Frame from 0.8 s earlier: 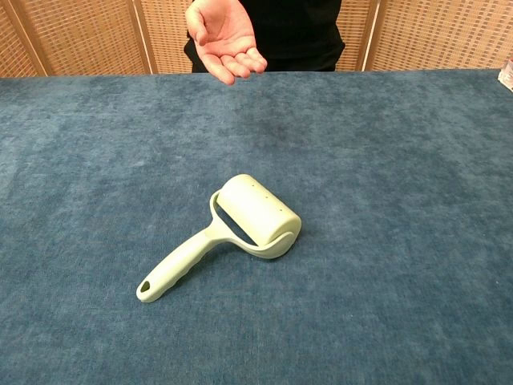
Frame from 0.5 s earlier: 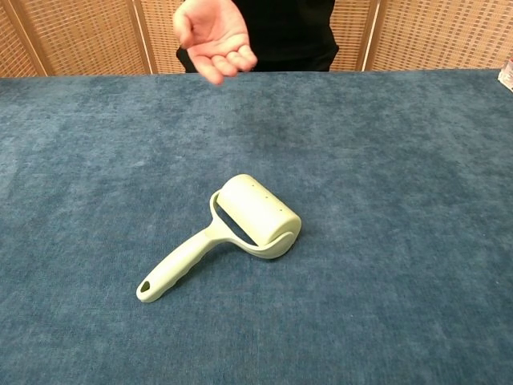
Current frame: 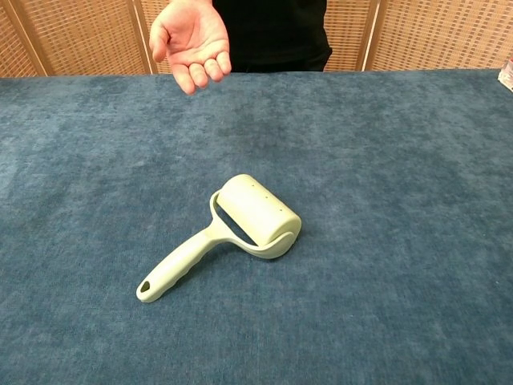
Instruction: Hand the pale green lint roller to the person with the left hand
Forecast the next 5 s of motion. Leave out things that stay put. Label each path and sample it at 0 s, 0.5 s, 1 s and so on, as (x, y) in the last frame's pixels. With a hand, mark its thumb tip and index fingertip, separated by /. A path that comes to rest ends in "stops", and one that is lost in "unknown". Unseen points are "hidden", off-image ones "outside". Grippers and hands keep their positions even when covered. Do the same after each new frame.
pale green lint roller: (224, 234) (224, 234) (224, 234) (224, 234) (223, 236) (221, 227) (210, 179) (160, 40) (148, 8) (164, 5) (170, 3)
silver robot hand (left): outside (57, 193)/(127, 113) (123, 213)/(196, 145) (171, 222)/(248, 161) (208, 228)/(277, 179) (221, 215)/(274, 178) (215, 165)/(272, 122) outside outside outside outside
human hand (right): (158, 60)/(190, 92) (159, 59)/(194, 90) (158, 56)/(196, 87) (157, 50)/(197, 75) (158, 45)/(199, 67) (164, 44)/(203, 66) (168, 44)/(201, 69) (137, 36)/(194, 79) (141, 21)/(190, 51) (137, 7)/(205, 36) (140, 1)/(212, 31)

